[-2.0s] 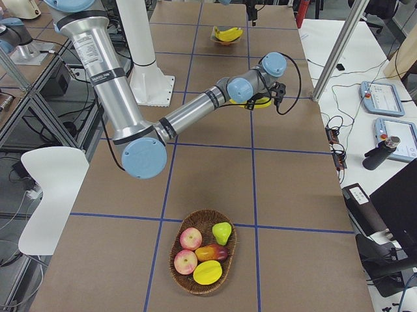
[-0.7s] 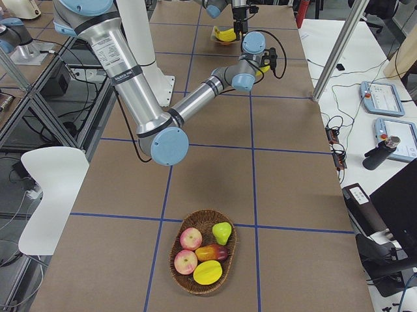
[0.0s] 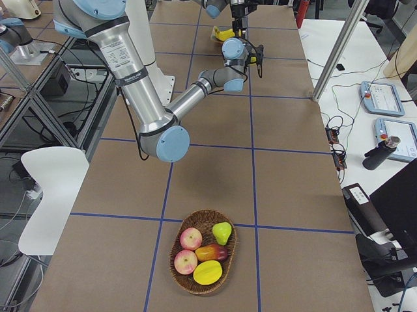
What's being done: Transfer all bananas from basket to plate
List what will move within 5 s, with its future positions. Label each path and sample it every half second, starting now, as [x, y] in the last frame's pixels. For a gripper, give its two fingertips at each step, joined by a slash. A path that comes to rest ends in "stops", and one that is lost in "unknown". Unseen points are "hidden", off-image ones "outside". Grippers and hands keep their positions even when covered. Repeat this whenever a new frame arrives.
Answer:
yellow banana: [241, 59] [232, 51] [229, 47] [229, 45] [230, 43] [231, 42] [231, 42] [232, 43] [229, 44] [227, 47] [226, 47]
robot's left gripper: [237, 40]/[242, 39] [234, 38]/[241, 34] [230, 35]/[240, 29] [228, 34]/[241, 25] [225, 36]/[238, 27] [218, 40]/[232, 32] [217, 40]/[231, 31] [216, 43]/[229, 33] [217, 43]/[231, 34] [217, 46]/[231, 36] [216, 47]/[230, 38]
robot's right gripper: [248, 58]/[247, 66] [238, 48]/[236, 56] [233, 46]/[230, 53] [231, 43]/[228, 49] [233, 41]/[230, 48] [235, 40]/[231, 46] [235, 41]/[232, 47] [236, 41]/[232, 47] [233, 44]/[229, 49] [231, 45]/[226, 51] [230, 46]/[226, 51]

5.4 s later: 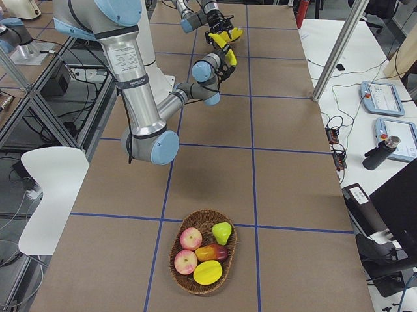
yellow banana: [225, 47] [224, 47] [224, 47] [224, 48] [223, 48] [223, 49] [227, 44] [231, 39] [232, 33] [232, 27] [232, 21]
robot's left gripper: [215, 48]/[229, 38] [216, 48]/[229, 39] [219, 49]/[227, 44] [219, 49]/[226, 45] [219, 49]/[225, 45] [219, 49]/[225, 46] [224, 49]/[229, 45] [228, 40]/[233, 37] [227, 27]/[229, 25] [228, 17]/[229, 16] [230, 17]/[231, 16]
robot's right gripper: [229, 46]/[225, 52] [228, 46]/[224, 51] [228, 46]/[224, 51] [228, 47]/[224, 52] [230, 45]/[222, 55] [231, 46]/[221, 59] [236, 55]/[228, 70] [246, 71]/[241, 88] [254, 88]/[251, 105] [257, 104]/[257, 120] [257, 108]/[257, 124]

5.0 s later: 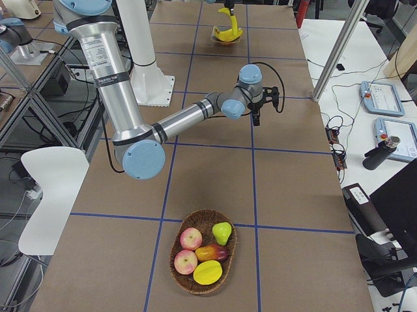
yellow banana: [232, 21] [231, 21] [230, 21] [229, 22] [229, 22] [229, 23] [229, 23] [229, 23] [228, 25] [225, 29] [223, 31]
robot's left gripper: [230, 17]/[231, 16] [227, 17]/[230, 16] [226, 17]/[229, 16] [226, 18]/[229, 17] [224, 19]/[227, 18] [224, 19]/[228, 18] [226, 19]/[229, 17] [226, 20]/[229, 18] [225, 20]/[229, 18] [222, 21]/[228, 18] [220, 20]/[229, 16]

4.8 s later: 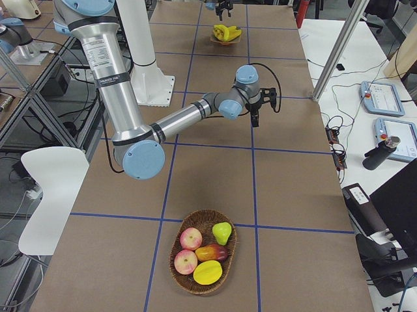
robot's left gripper: [221, 20]/[228, 17] [223, 19]/[232, 14] [238, 8]/[244, 2] [249, 1]/outside outside outside outside outside outside outside outside
robot's right gripper: [256, 110]/[257, 126] [256, 110]/[256, 126] [259, 118]/[260, 133] [262, 131]/[265, 145] [261, 145]/[265, 160] [257, 162]/[261, 178] [250, 177]/[253, 196] [245, 191]/[248, 212] [241, 199]/[242, 222] [242, 201]/[241, 225] [244, 195]/[244, 218]

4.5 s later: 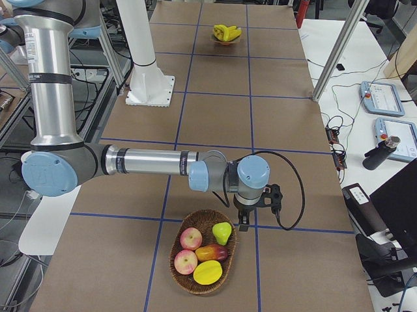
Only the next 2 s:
robot's right gripper: [242, 201]/[242, 225] [244, 194]/[244, 218] [243, 193]/[244, 217] [242, 192]/[242, 215] [239, 195]/[238, 218]

